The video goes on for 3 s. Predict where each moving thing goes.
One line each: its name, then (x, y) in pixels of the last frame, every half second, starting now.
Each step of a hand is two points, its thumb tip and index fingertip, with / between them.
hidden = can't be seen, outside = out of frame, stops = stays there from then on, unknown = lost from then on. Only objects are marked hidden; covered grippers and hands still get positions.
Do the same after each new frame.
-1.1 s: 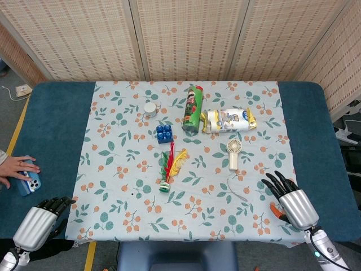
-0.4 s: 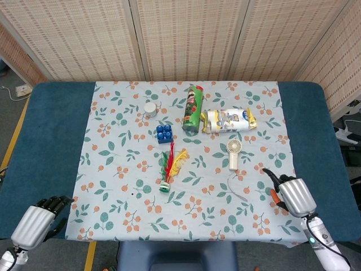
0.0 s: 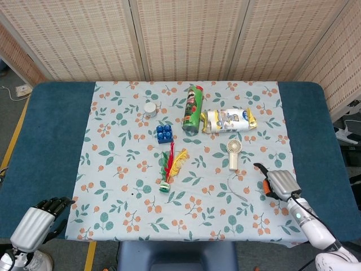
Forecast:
right robot hand: (264, 181)/(254, 164) (246, 174)/(237, 158) (243, 172)/(235, 156) stops

